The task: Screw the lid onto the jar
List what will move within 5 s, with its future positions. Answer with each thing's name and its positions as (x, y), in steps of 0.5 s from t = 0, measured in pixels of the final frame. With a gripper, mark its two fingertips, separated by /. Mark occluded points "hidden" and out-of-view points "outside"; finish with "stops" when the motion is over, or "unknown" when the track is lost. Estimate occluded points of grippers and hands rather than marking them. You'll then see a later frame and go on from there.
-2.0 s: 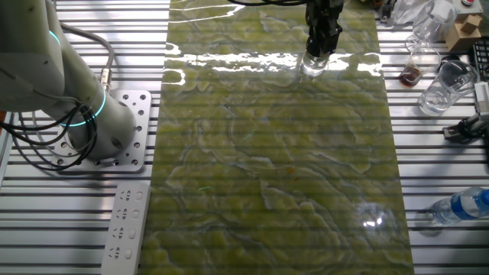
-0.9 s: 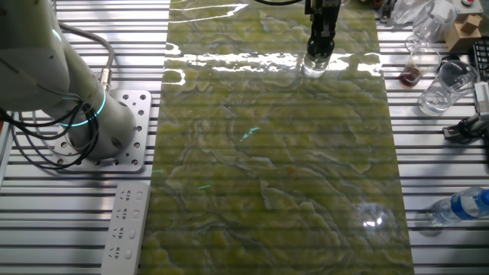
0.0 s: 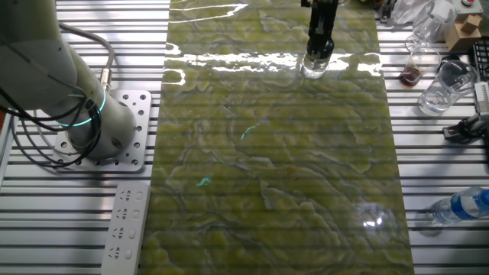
gripper: (320, 38)/(316, 56) (318, 38)/(315, 57) (318, 35)/(315, 62) (320, 28)/(316, 59) (321, 28)/(317, 59) (321, 29)/(323, 61) (329, 26)/(335, 59) (329, 30)/(334, 57) (327, 30)/(336, 57) (326, 29)/(336, 57) (323, 22)/(332, 57)

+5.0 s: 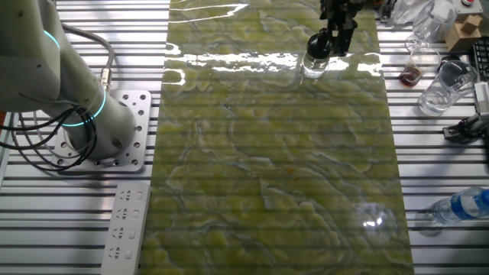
gripper: (323, 22)/(332, 57) (316, 31)/(322, 58) (317, 24)/(323, 57) (316, 28)/(322, 61) (317, 31)/(323, 63) (318, 36)/(322, 61) (319, 38)/(321, 60) (321, 40)/(320, 60) stops

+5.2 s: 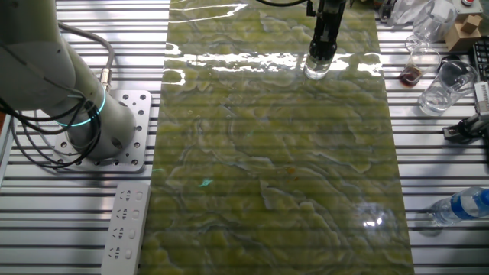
gripper: (324, 40)/(320, 60) (323, 40)/(322, 60) (320, 32)/(325, 64) (313, 35)/(332, 62) (307, 41)/(338, 59) (304, 49)/(341, 57) (307, 52)/(339, 57) (307, 48)/(343, 56) (309, 49)/(339, 57) stops

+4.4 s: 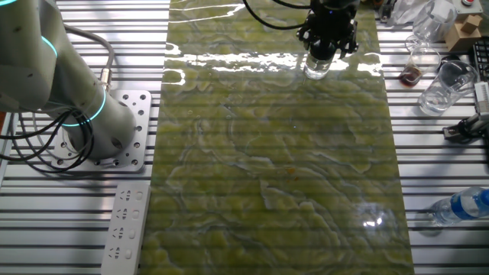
clear glass jar: (318, 62) (320, 62) (323, 63) (325, 63) (327, 64) (328, 64) (329, 65) (331, 65) stops
black lid with knob: (323, 47) (326, 47) (328, 47) (330, 48) (332, 48) (333, 49) (334, 50) (335, 51) (336, 51) stops
gripper: (310, 50)/(340, 58) (311, 50)/(339, 61) (315, 51)/(335, 61) (316, 50)/(335, 62) (318, 49)/(333, 64) (320, 48)/(332, 65) (322, 47)/(331, 65) (323, 47)/(329, 66) (325, 47)/(327, 66) (326, 47)/(328, 66) (325, 46)/(329, 70)

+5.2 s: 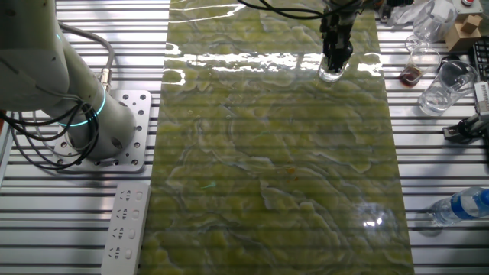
gripper: (325, 42)/(330, 71) (323, 37)/(332, 70) (317, 37)/(334, 67) (314, 45)/(334, 66) (309, 45)/(337, 68) (309, 47)/(340, 71) (311, 51)/(338, 72) (313, 51)/(338, 69) (316, 51)/(340, 69) (318, 52)/(342, 70) (321, 49)/(345, 67)

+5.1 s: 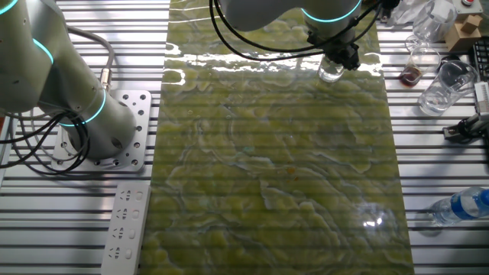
gripper: (321, 48)/(345, 67) (324, 48)/(349, 66) (326, 45)/(350, 63) (327, 46)/(351, 64) (327, 44)/(350, 63) (330, 47)/(348, 62) (330, 45)/(347, 61) (332, 46)/(348, 63) (331, 42)/(345, 59) (333, 43)/(345, 62) (341, 53)/(353, 71)

